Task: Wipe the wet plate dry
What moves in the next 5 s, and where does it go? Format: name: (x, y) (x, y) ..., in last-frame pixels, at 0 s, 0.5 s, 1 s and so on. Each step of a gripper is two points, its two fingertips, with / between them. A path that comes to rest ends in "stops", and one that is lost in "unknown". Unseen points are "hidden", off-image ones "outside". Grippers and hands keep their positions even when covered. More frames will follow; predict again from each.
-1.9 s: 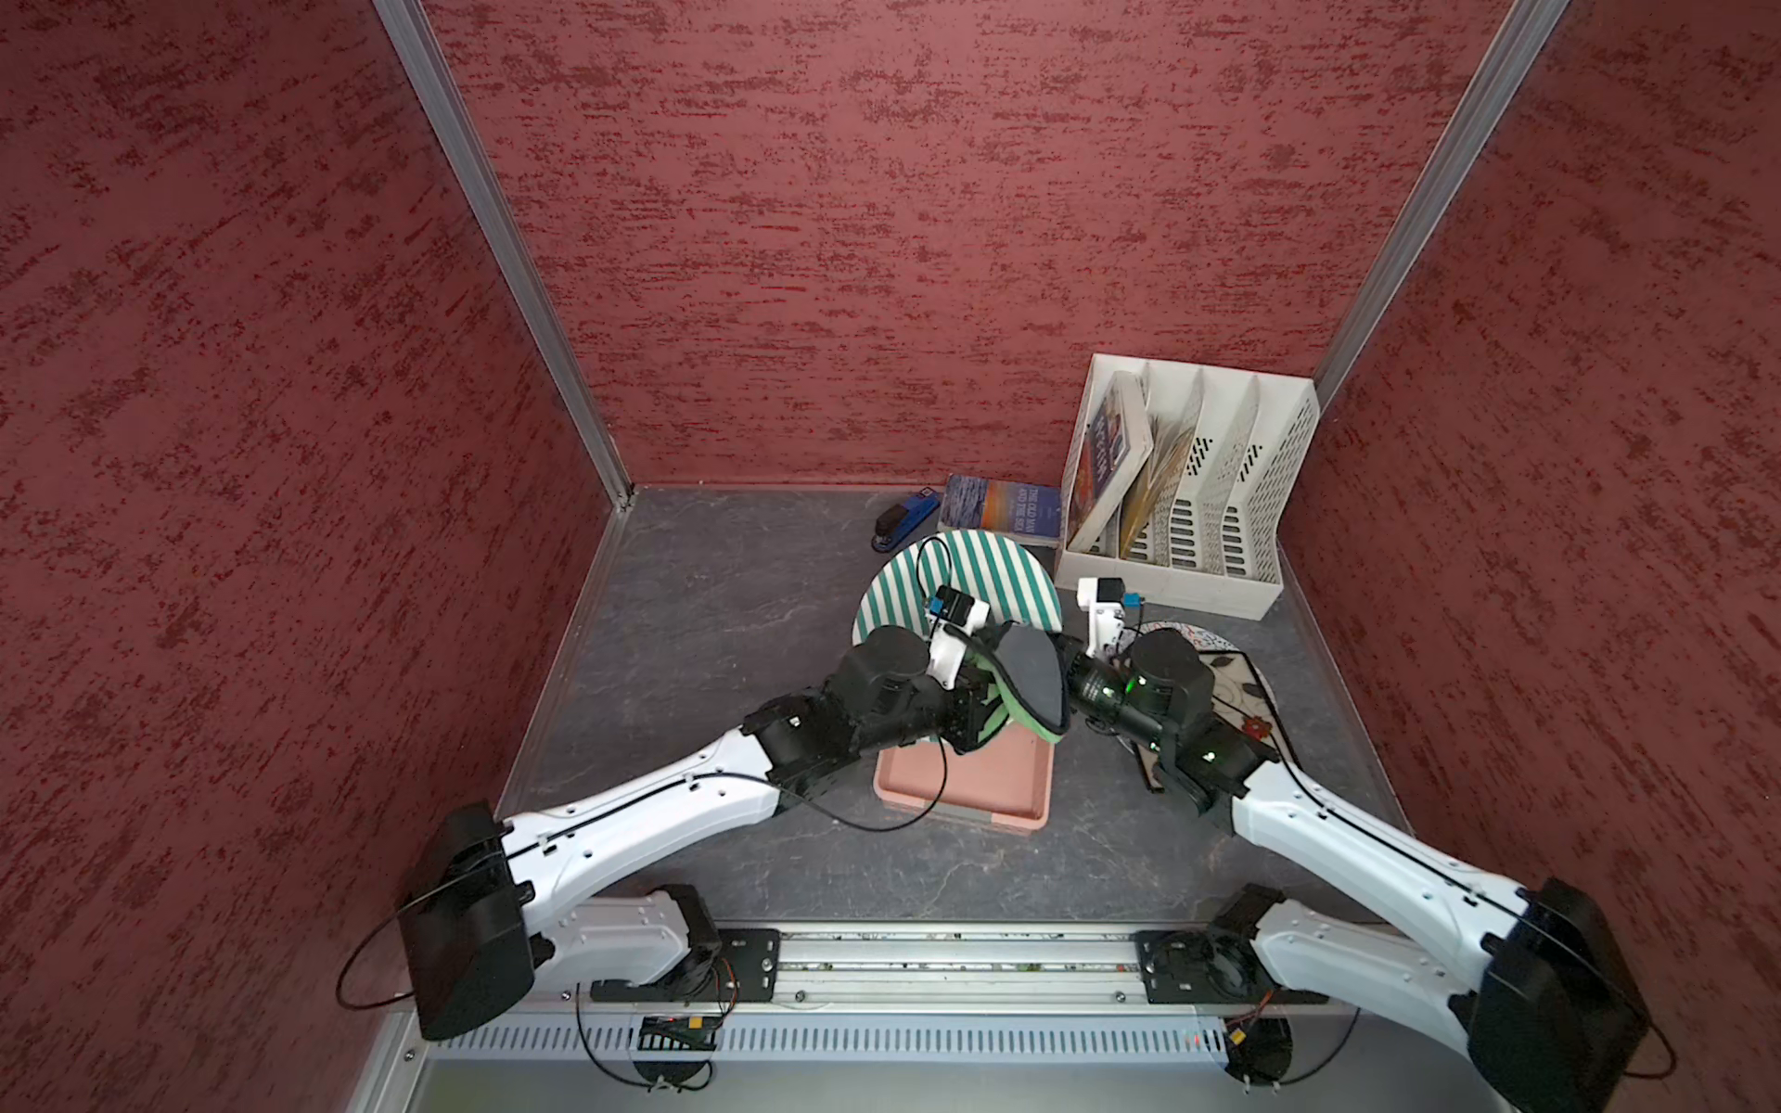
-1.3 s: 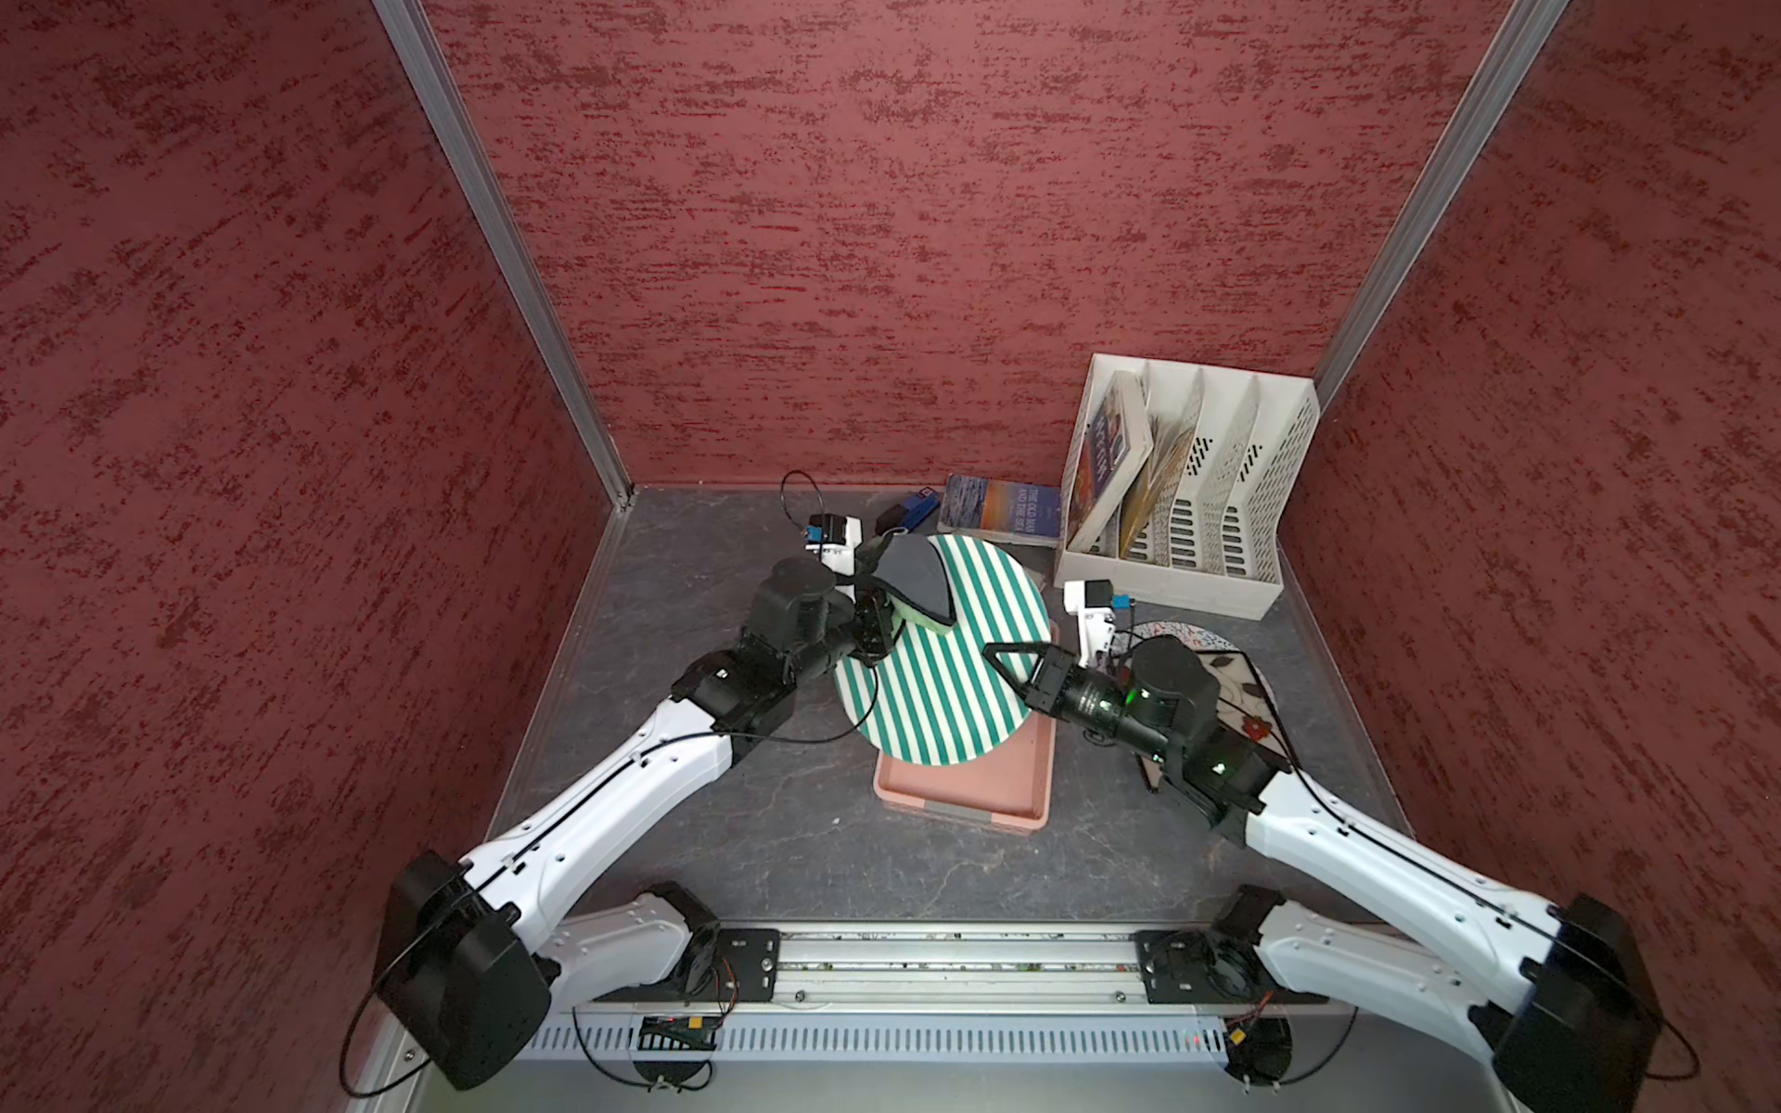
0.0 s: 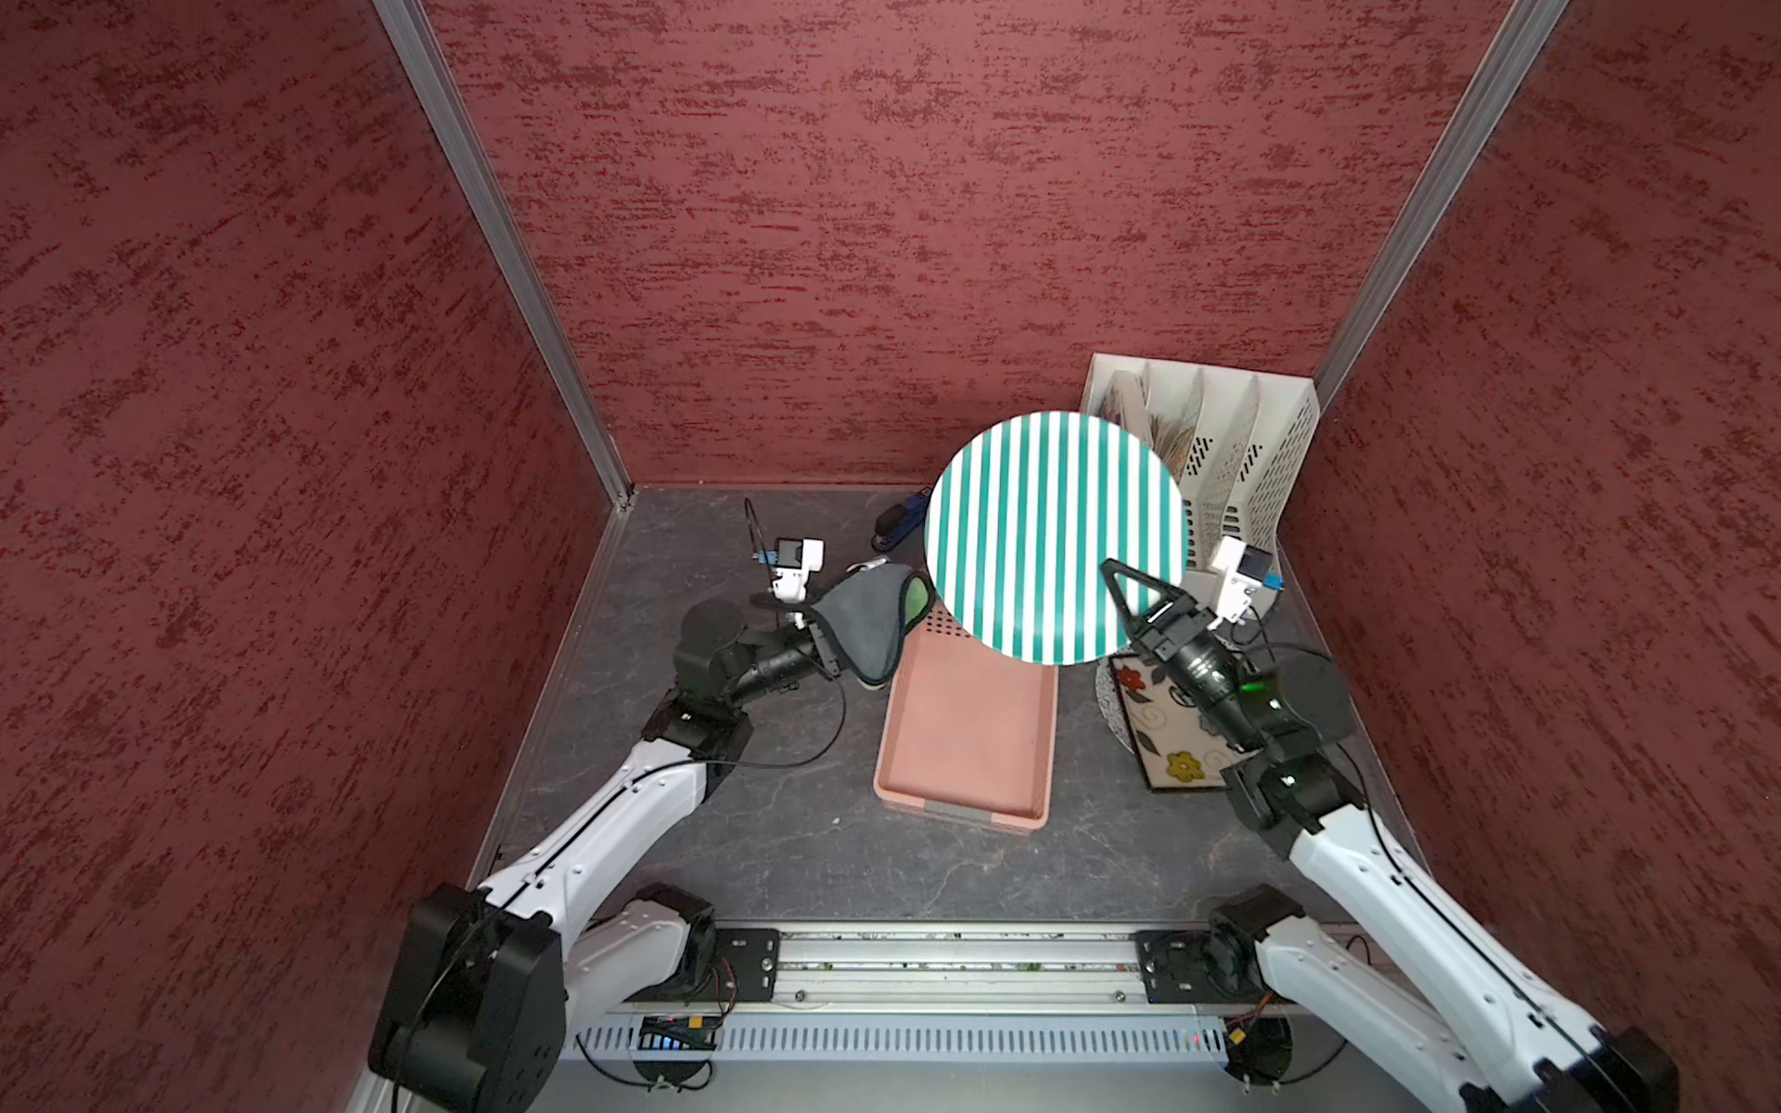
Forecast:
green and white striped plate: (1055, 537) (1038, 520) (952, 532) (954, 576) (1087, 497) (1055, 534) (1028, 576) (1002, 618) (1026, 584) (1049, 551) (986, 571)
green and grey cloth: (874, 618) (860, 590) hidden hidden (962, 667) (995, 629) (1014, 627) (1032, 626) (966, 604) (899, 581) hidden
robot's left gripper: (896, 610)/(898, 611) (940, 573)/(940, 576) (1030, 600)/(1030, 603) (1002, 535)/(1002, 538) (1005, 668)/(1008, 671) (941, 596)/(948, 597) (1021, 625)/(1025, 629) (1030, 608)/(1035, 611) (932, 602)/(935, 603) (958, 544)/(958, 545) (1031, 553)/(1030, 556)
robot's right gripper: (1105, 564)/(1104, 565) (1098, 555)/(1094, 555) (1046, 530)/(1042, 529) (1029, 598)/(1026, 596) (1137, 536)/(1138, 536) (1080, 576)/(1082, 576) (1037, 649)/(1040, 650) (1030, 635)/(1032, 635) (1134, 544)/(1133, 546) (1108, 584)/(1105, 584) (1048, 614)/(1044, 612)

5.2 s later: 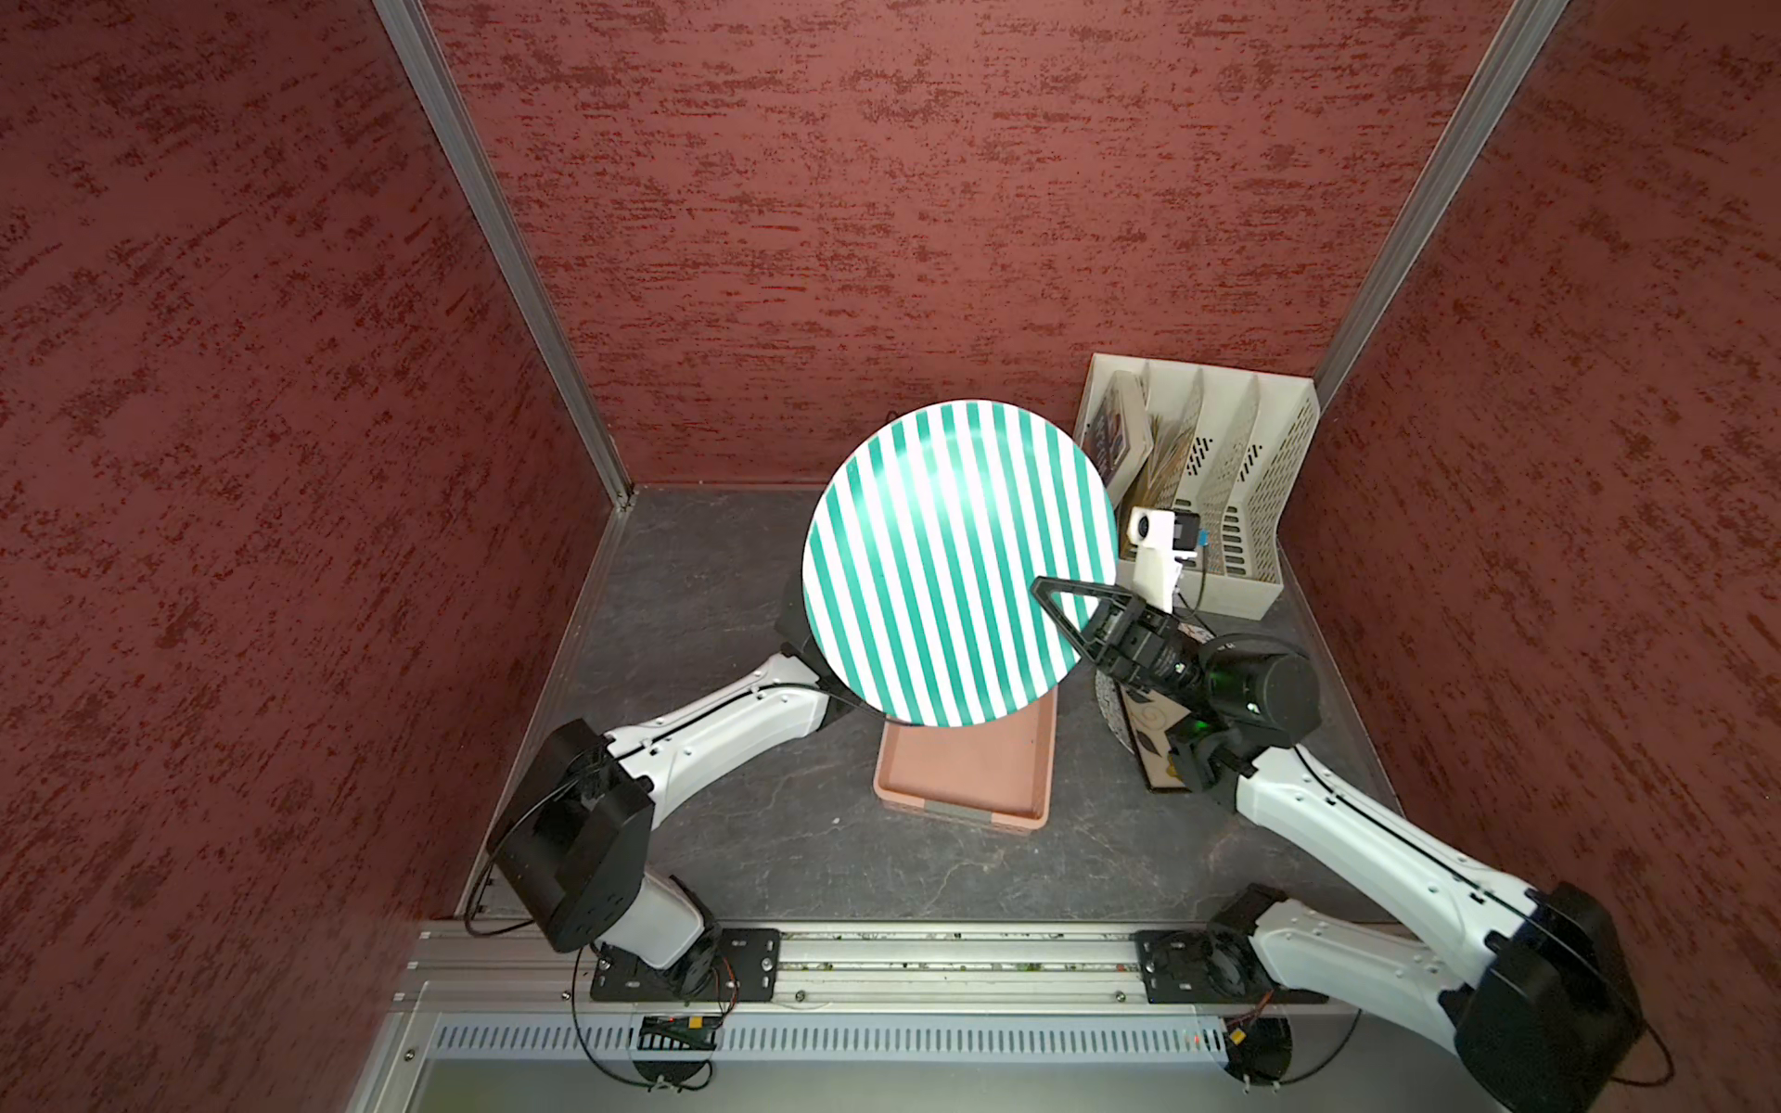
green and white striped plate: (960, 562) (1071, 473) (1062, 501) (1036, 524) (1026, 552) (981, 576) (961, 642) (1086, 588) (1221, 604) (1216, 673) (1195, 699)
green and grey cloth: hidden (963, 651) (1002, 600) (1019, 603) (1036, 634) (1002, 605) (973, 576) (894, 576) (859, 602) (863, 615) (863, 622)
robot's left gripper: (1060, 568)/(1059, 570) (992, 637)/(991, 639) (990, 611)/(996, 613) (974, 619)/(980, 622) (1012, 643)/(1017, 648) (967, 569)/(973, 572) (1032, 603)/(1036, 607) (894, 591)/(898, 591) (857, 597)/(862, 598) (861, 607)/(866, 607) (862, 613)/(866, 613)
robot's right gripper: (1040, 576)/(1036, 574) (1128, 512)/(1126, 513) (1092, 534)/(1094, 535) (1060, 554)/(1064, 554) (1056, 570)/(1061, 570) (1015, 593)/(1018, 593) (1001, 634)/(1002, 635) (1128, 610)/(1129, 611) (1242, 623)/(1246, 627) (1225, 691)/(1228, 696) (1216, 735)/(1219, 775)

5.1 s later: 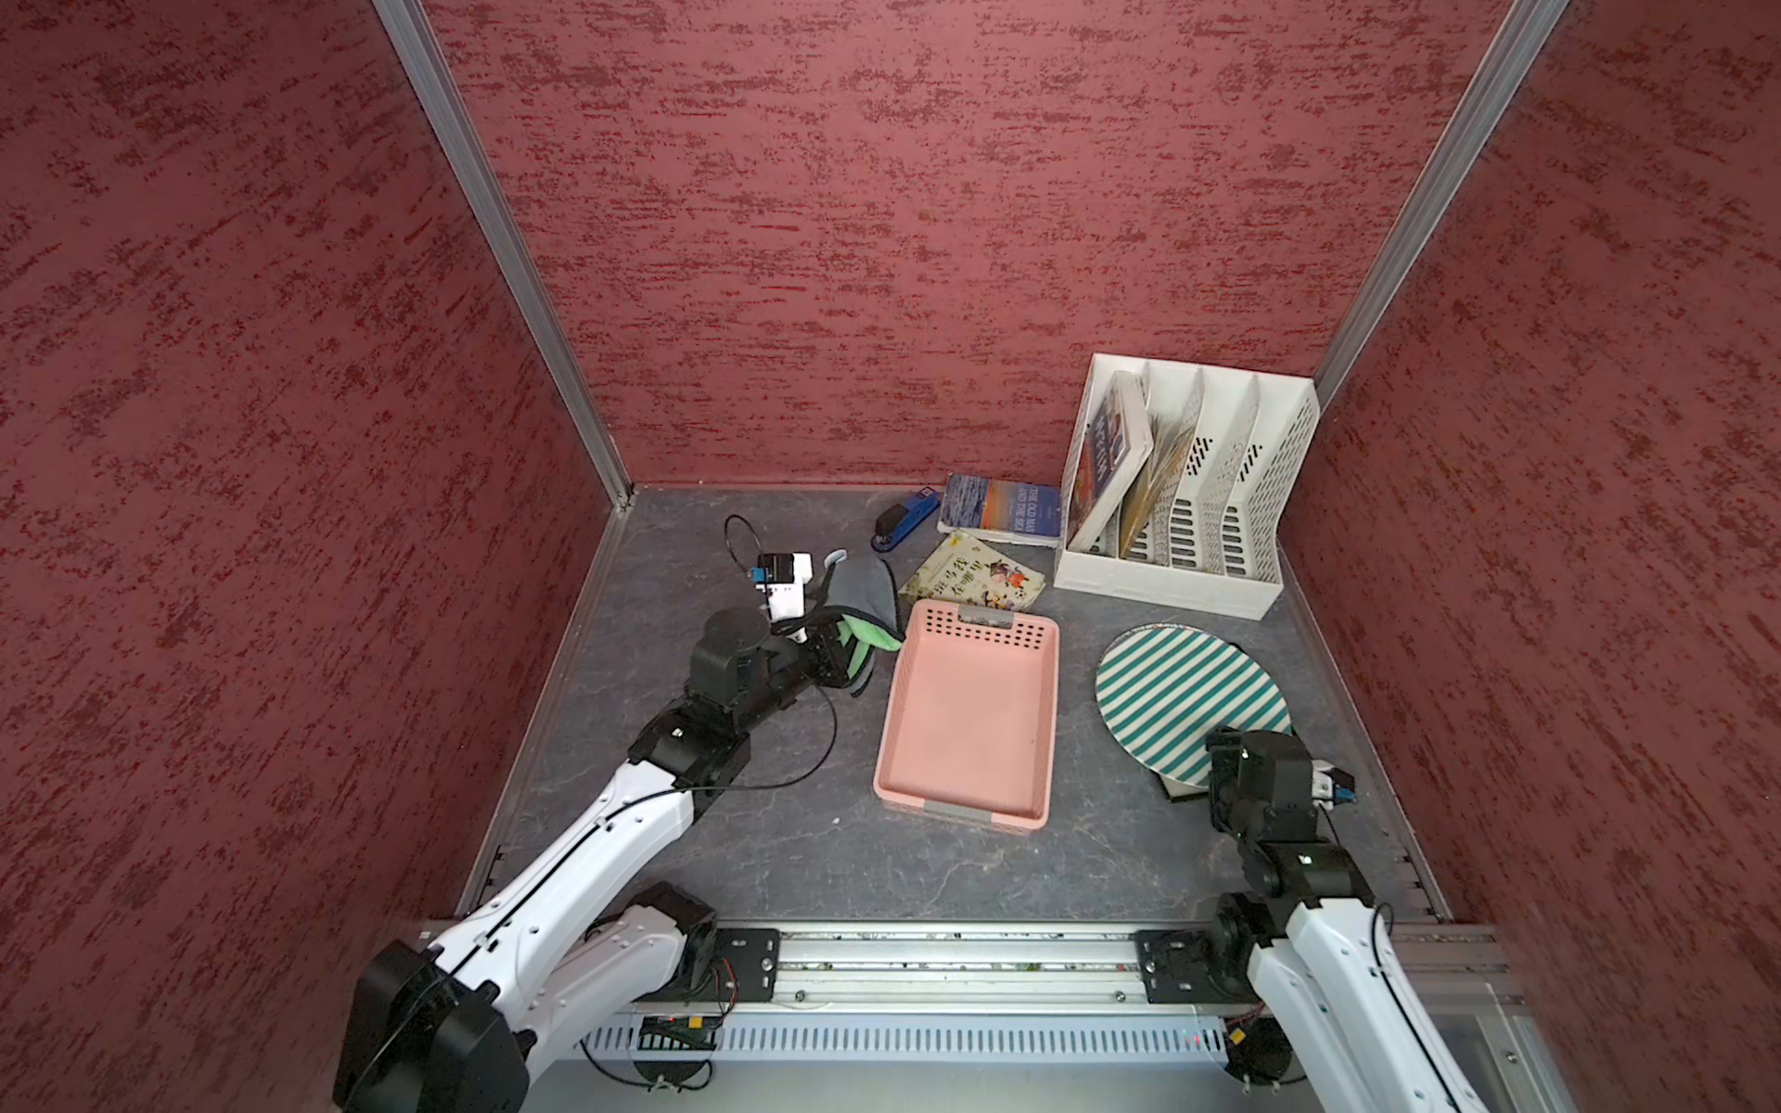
green and grey cloth: (863, 623) (854, 648) (847, 666) (840, 682) (801, 754) (806, 719) (814, 746) (823, 787) (830, 775) (835, 726) (835, 726)
robot's left gripper: (861, 614)/(865, 614) (842, 636)/(846, 635) (795, 660)/(860, 648) (790, 659)/(859, 654) (781, 723)/(854, 726) (820, 632)/(890, 625) (802, 719)/(874, 713) (852, 699)/(911, 695) (763, 657)/(835, 661) (685, 693)/(761, 673) (664, 669)/(735, 654)
robot's right gripper: (1221, 731)/(1225, 781) (1227, 689)/(1245, 739) (1163, 645)/(1199, 674) (1168, 644)/(1214, 671) (1162, 632)/(1207, 660) (1148, 627)/(1186, 654) (1108, 619)/(1139, 640) (852, 730)/(865, 672) (816, 630)/(852, 595) (1044, 562)/(1115, 556) (1173, 661)/(1246, 679)

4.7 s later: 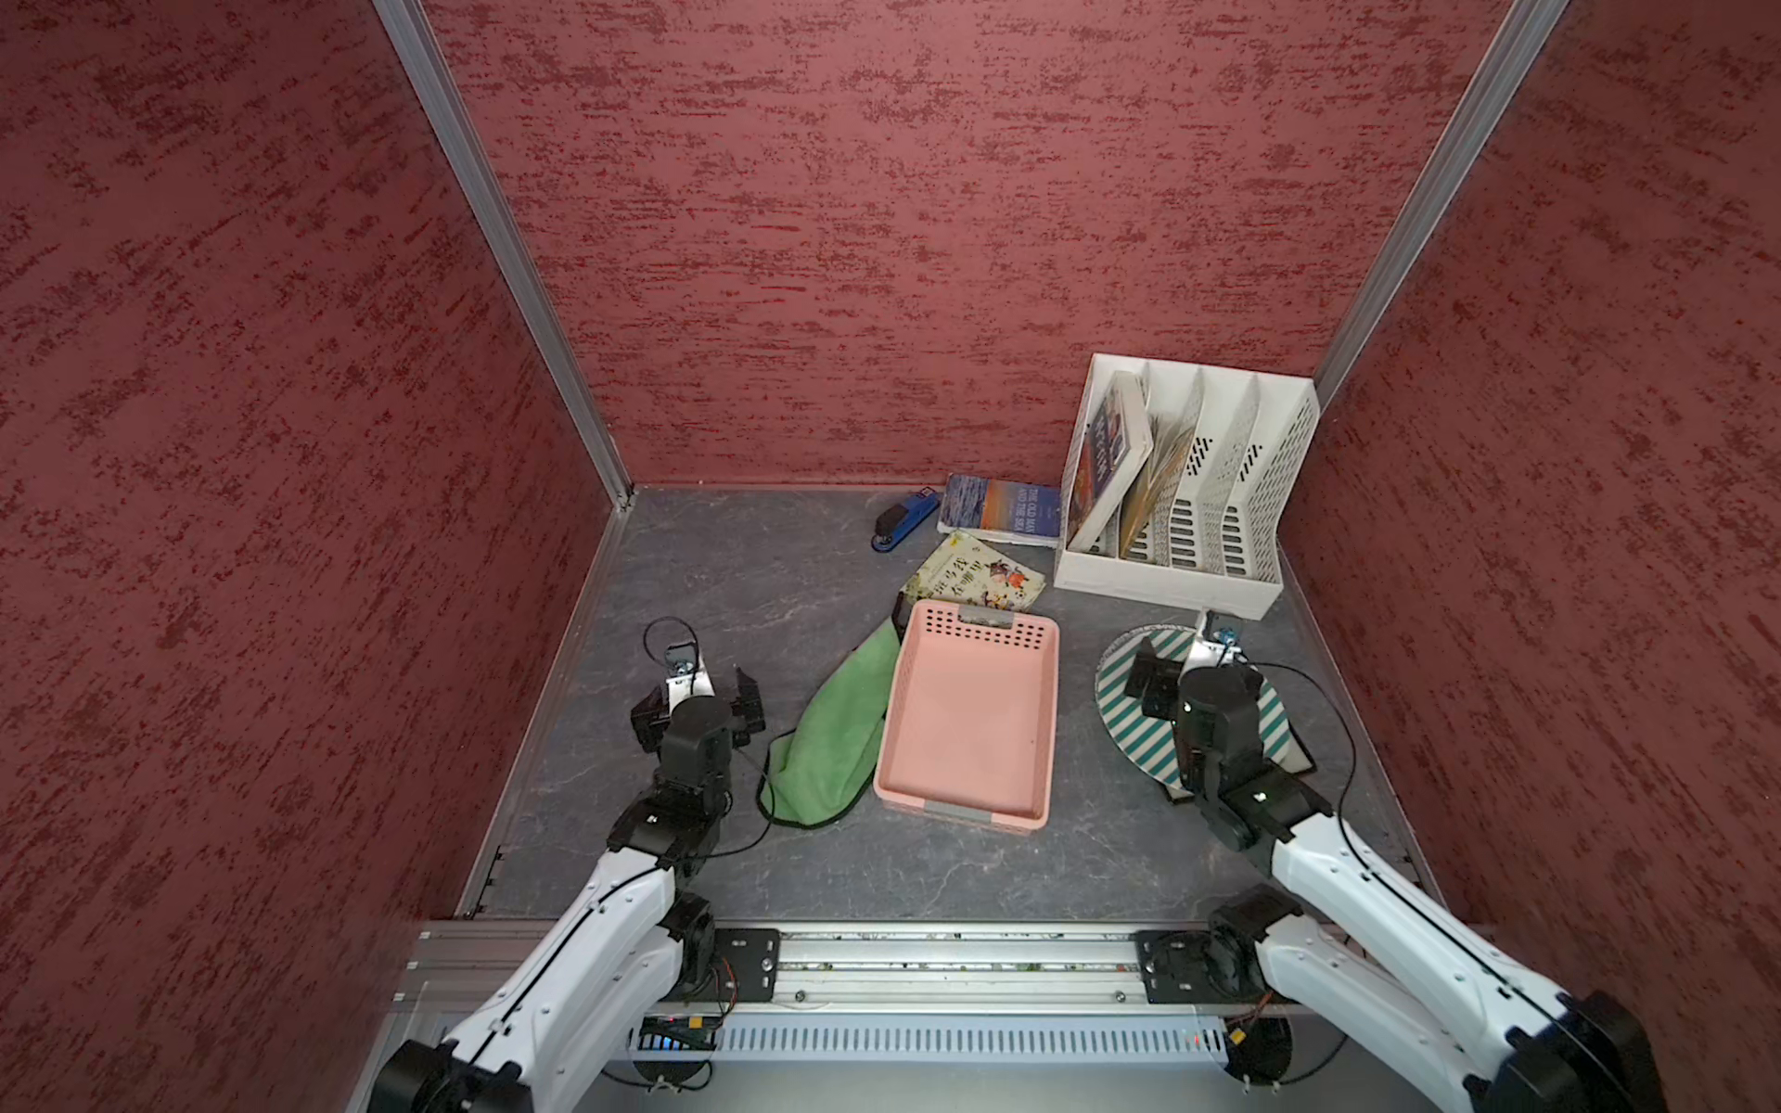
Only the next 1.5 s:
robot's left gripper: (663, 690)/(739, 673) (672, 641)/(739, 630) (696, 625)/(760, 621) (696, 623)/(761, 619)

